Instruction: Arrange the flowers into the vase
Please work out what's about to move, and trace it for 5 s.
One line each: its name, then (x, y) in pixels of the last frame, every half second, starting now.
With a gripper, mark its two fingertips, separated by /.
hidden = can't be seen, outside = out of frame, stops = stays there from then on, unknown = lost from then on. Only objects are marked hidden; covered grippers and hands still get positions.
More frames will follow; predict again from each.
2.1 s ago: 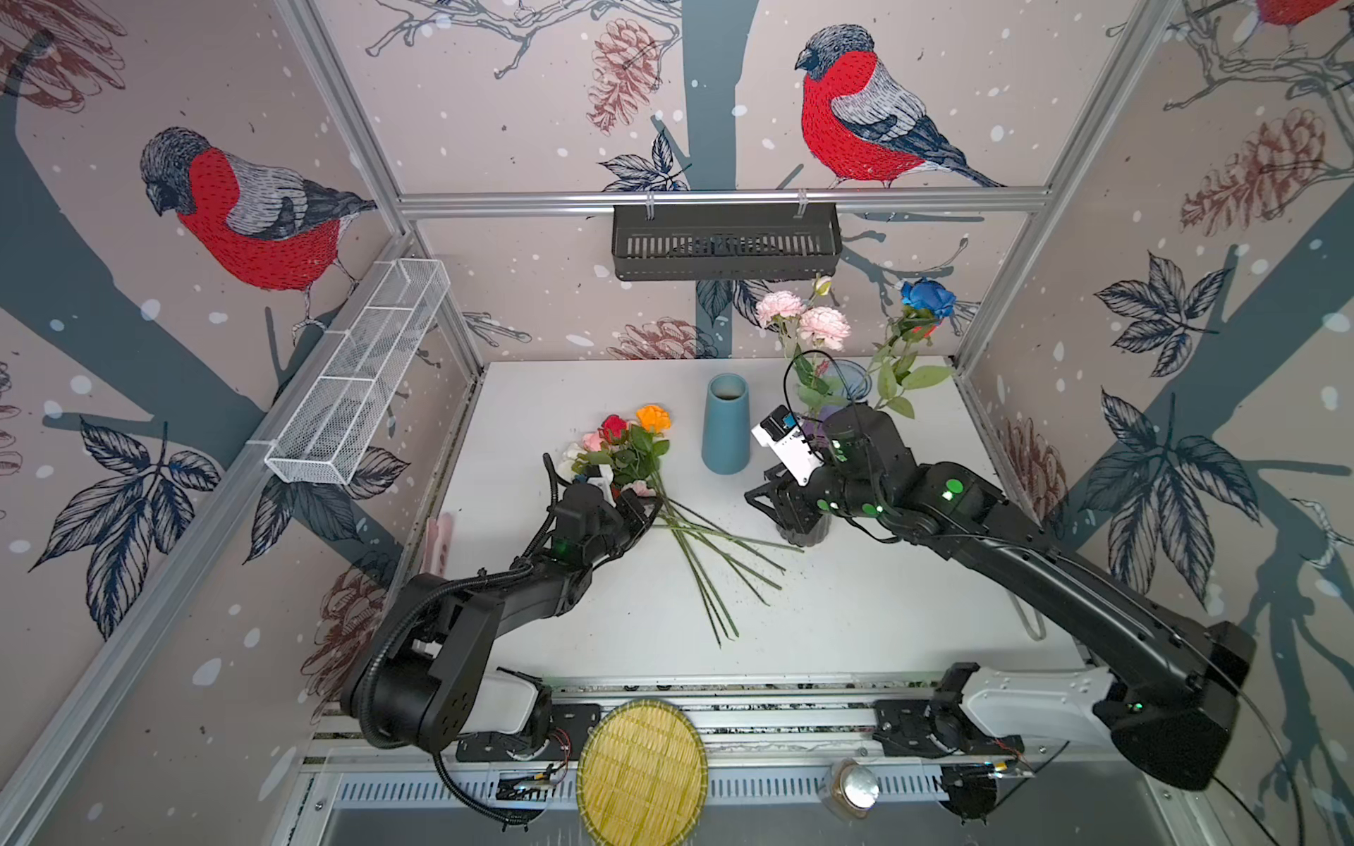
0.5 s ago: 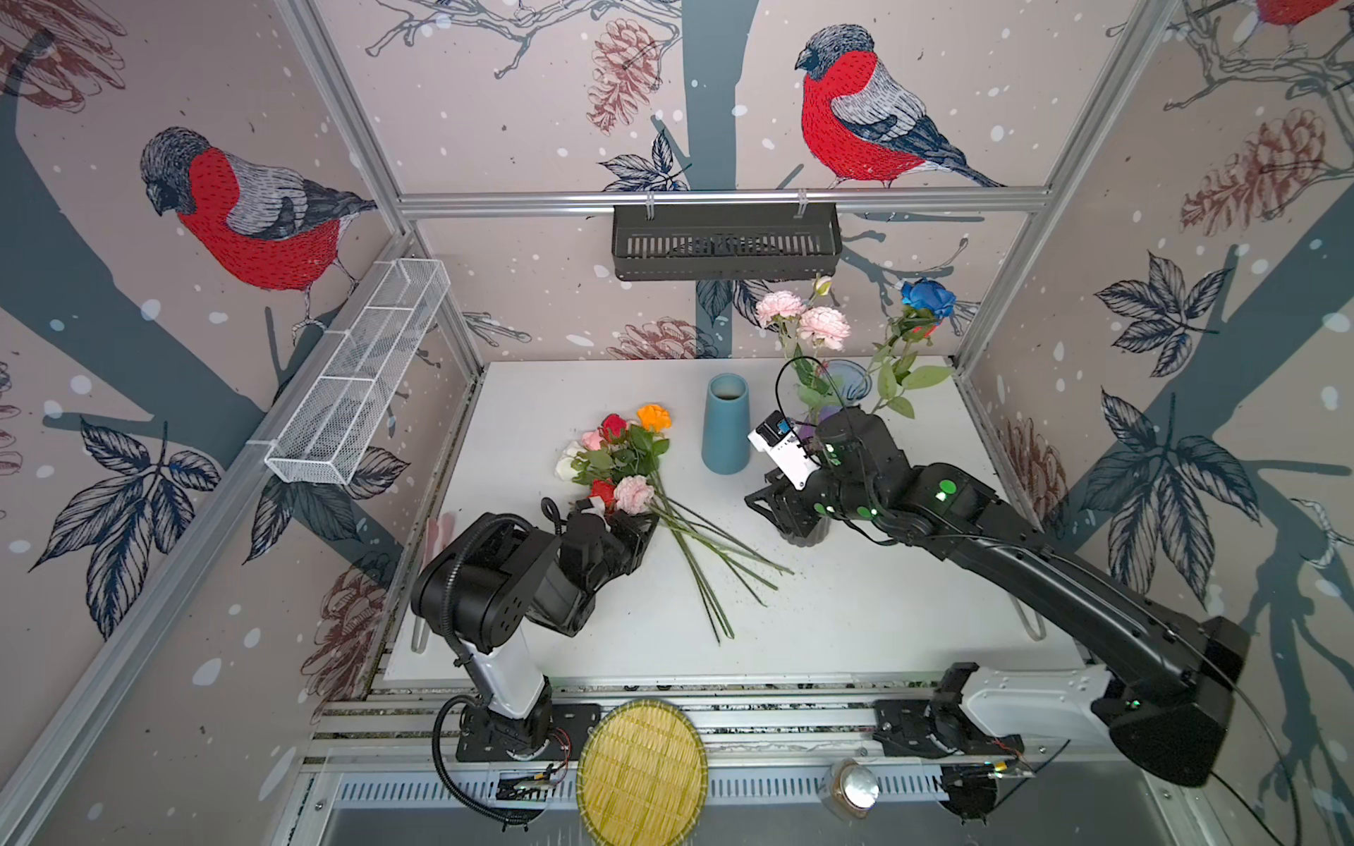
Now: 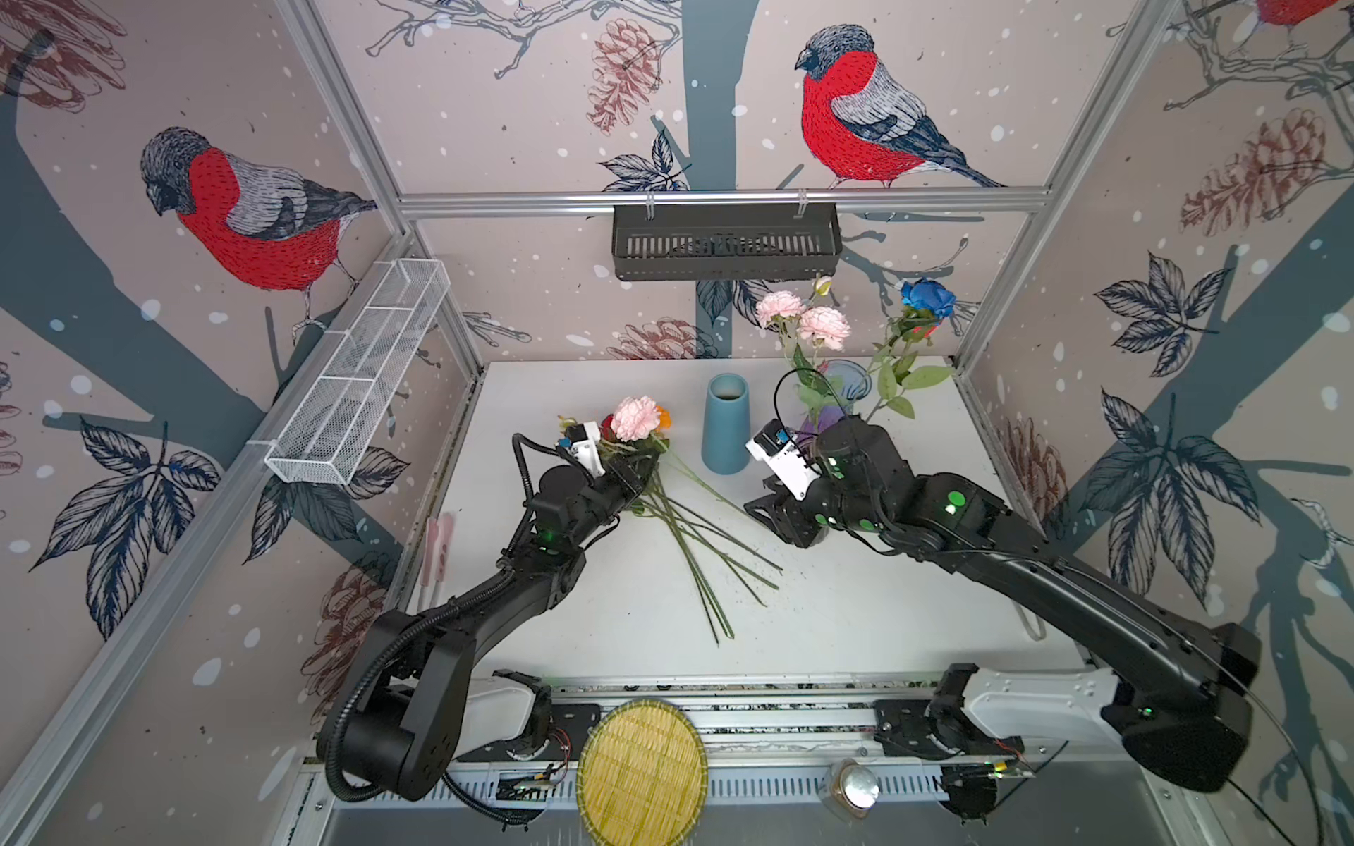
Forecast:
pink peony stem: (664, 455) (677, 434) (697, 433) (742, 401) (831, 334) (856, 318) (842, 327) (821, 363) (796, 420) stops
robot's left gripper: (657, 451)/(658, 450) (687, 426)/(688, 426) (716, 437)/(717, 438) (714, 435)/(717, 446) (714, 440)/(718, 448) (716, 442)/(721, 451) (714, 444)/(720, 452) (713, 447)/(719, 454) (712, 448)/(719, 455) (707, 450)/(716, 457) (677, 472)/(694, 486)
robot's right gripper: (746, 509)/(766, 485) (744, 510)/(764, 485) (739, 493)/(740, 491) (753, 478)/(755, 475) (823, 413)/(827, 411) (850, 383)/(854, 381) (825, 399)/(829, 397) (810, 415)/(825, 410) (797, 422)/(839, 408) (820, 445)/(861, 424) (813, 515)/(858, 498)

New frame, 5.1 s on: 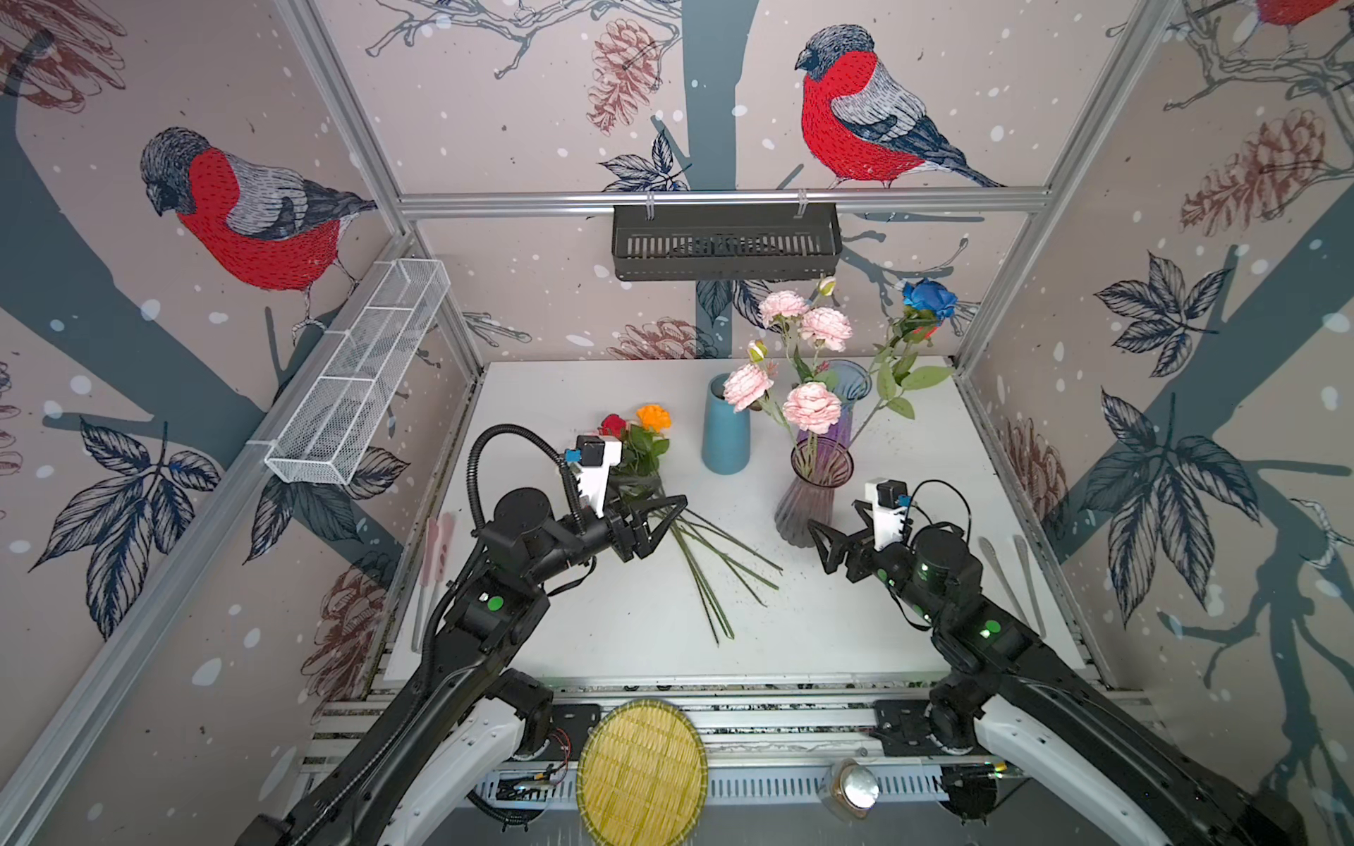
pink peony stem: (787, 423) (787, 423) (787, 423) (785, 421) (785, 421) (786, 422) (810, 414) (889, 380) (935, 350) (930, 327) (925, 317)
brown ribbed glass vase: (810, 497) (810, 497) (810, 497) (808, 495) (808, 495) (812, 496) (834, 490) (889, 463) (924, 434) (927, 405) (927, 391)
pink, blue and red flower bunch: (855, 372) (855, 372) (855, 372) (855, 372) (855, 372) (852, 371) (878, 364) (987, 351) (1047, 333) (1031, 309) (1023, 301)
robot's left gripper: (661, 480)/(685, 500) (575, 499)/(626, 510) (573, 512)/(624, 517) stops
robot's right gripper: (809, 522)/(854, 504) (796, 501)/(842, 482) (792, 479)/(836, 461) (792, 487)/(827, 469) (787, 490)/(825, 469) (794, 480)/(825, 463) (815, 476)/(847, 463) (871, 455)/(908, 451) (918, 397)/(957, 401) (920, 371)/(956, 374) (910, 365)/(945, 368)

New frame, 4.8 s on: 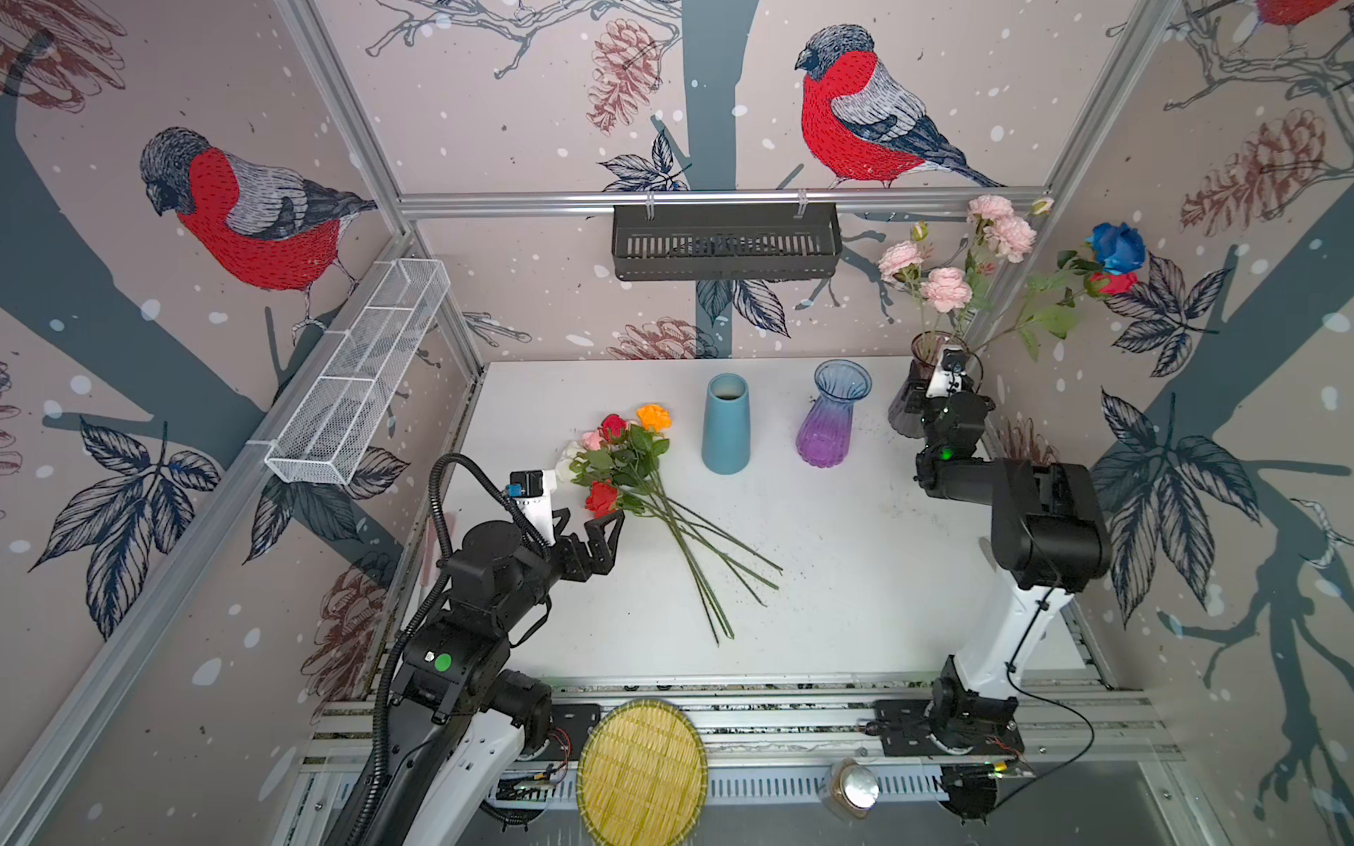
teal ceramic vase: (726, 425) (726, 425) (726, 425) (726, 425) (726, 425) (726, 425) (726, 425) (726, 425) (726, 425) (716, 404) (701, 393)
robot's right gripper: (914, 361)/(949, 364) (913, 370)/(948, 374) (915, 369)/(967, 376) (917, 388)/(970, 400) (889, 408)/(946, 415) (766, 447)/(817, 418) (674, 493)/(688, 448) (664, 489)/(673, 447) (714, 443)/(729, 402) (688, 451)/(695, 422) (676, 440)/(683, 417)

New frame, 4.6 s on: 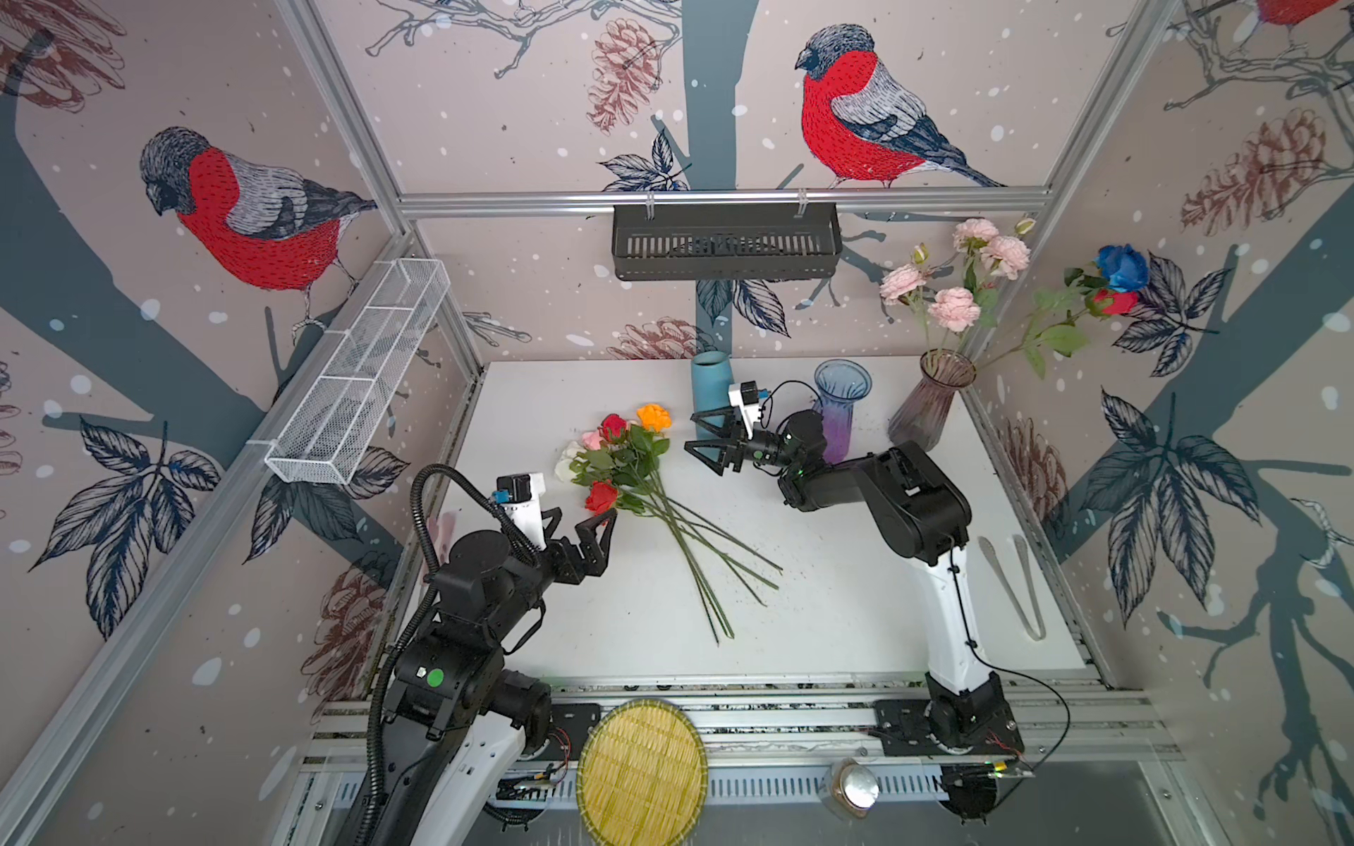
teal ceramic vase: (713, 398) (698, 392) (691, 389) (693, 389) (694, 389) (694, 389) (696, 389) (696, 389) (688, 391) stops
robot's left gripper: (562, 510)/(613, 512) (559, 510)/(611, 513) (558, 510)/(609, 513) (559, 505)/(612, 507) (634, 443)/(673, 437) (663, 350)/(700, 342) (666, 349)/(703, 340) (675, 373)/(711, 367) (667, 380)/(704, 380) stops
robot's right gripper: (685, 446)/(691, 419) (673, 441)/(680, 418) (672, 441)/(680, 420) (696, 431)/(705, 395) (782, 450)/(810, 412) (830, 500)/(872, 476) (837, 516)/(880, 492) stops

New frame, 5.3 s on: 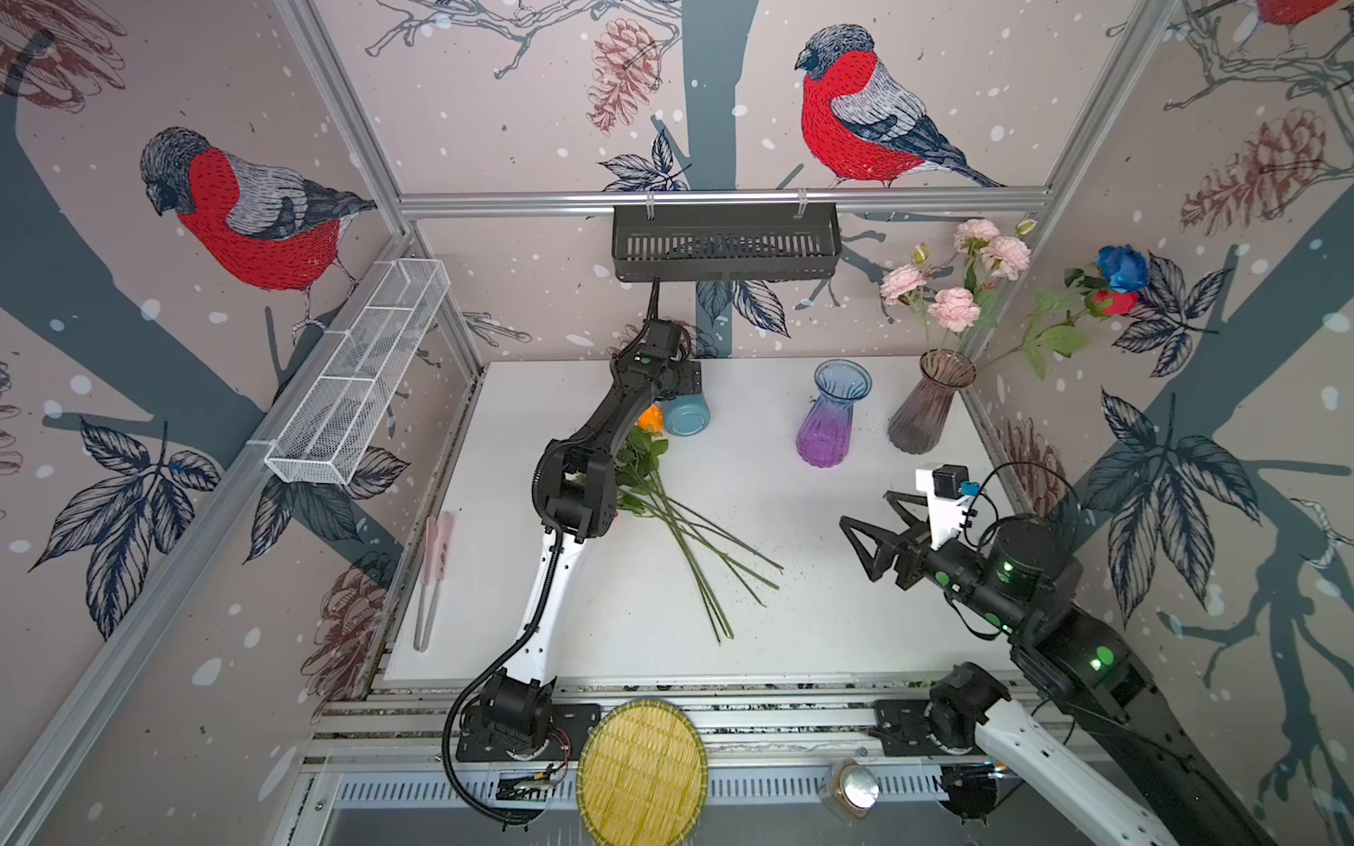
teal ceramic vase: (681, 393) (698, 408) (713, 427) (713, 453) (713, 459) (717, 464) (724, 450) (722, 507) (721, 541) (715, 538) (708, 535)
robot's left gripper: (661, 383)/(697, 381) (686, 396)/(722, 401) (696, 418)/(733, 428) (692, 444)/(735, 457) (692, 453)/(734, 468) (695, 448)/(740, 460) (706, 442)/(749, 454) (716, 458)/(724, 463) (705, 493)/(719, 499) (684, 581)/(703, 586) (661, 569)/(686, 566)
robot's right gripper: (842, 519)/(885, 496) (841, 519)/(885, 495) (839, 522)/(883, 498) (836, 521)/(880, 497) (836, 518)/(879, 494) (835, 516)/(878, 492) (819, 494)/(861, 470) (799, 436)/(827, 430) (769, 481)/(799, 482) (735, 475)/(765, 476) (718, 486)/(743, 483)

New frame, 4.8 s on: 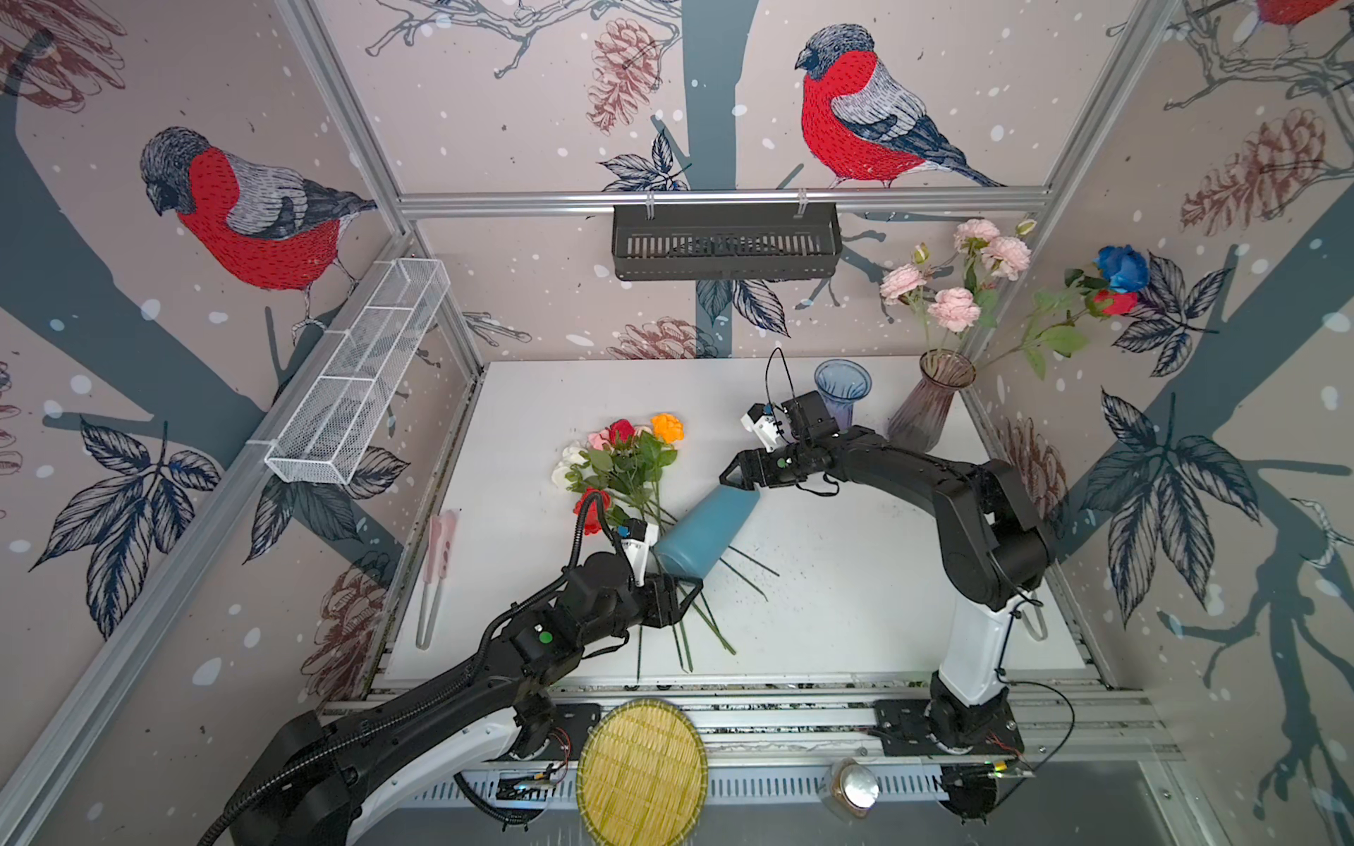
teal ceramic vase: (704, 533) (713, 538) (721, 544) (703, 585) (697, 588) (700, 590) (697, 586) (694, 586) (688, 592) (696, 531) (732, 423)
robot's left gripper: (677, 581)/(701, 583) (667, 559)/(690, 554) (671, 572)/(693, 565) (675, 557)/(696, 552) (675, 546)/(696, 543) (678, 642)/(701, 631) (677, 647)/(702, 629) (667, 645)/(692, 624) (664, 654)/(690, 634) (663, 584)/(689, 570) (648, 536)/(678, 528)
robot's right gripper: (721, 480)/(748, 478) (721, 487)/(745, 483) (718, 484)/(741, 476) (700, 511)/(720, 499) (711, 519)/(737, 511) (704, 514)/(729, 504) (707, 539)/(728, 528) (709, 545)/(723, 530) (703, 553)/(706, 545) (716, 520)/(719, 517) (722, 424)/(727, 422)

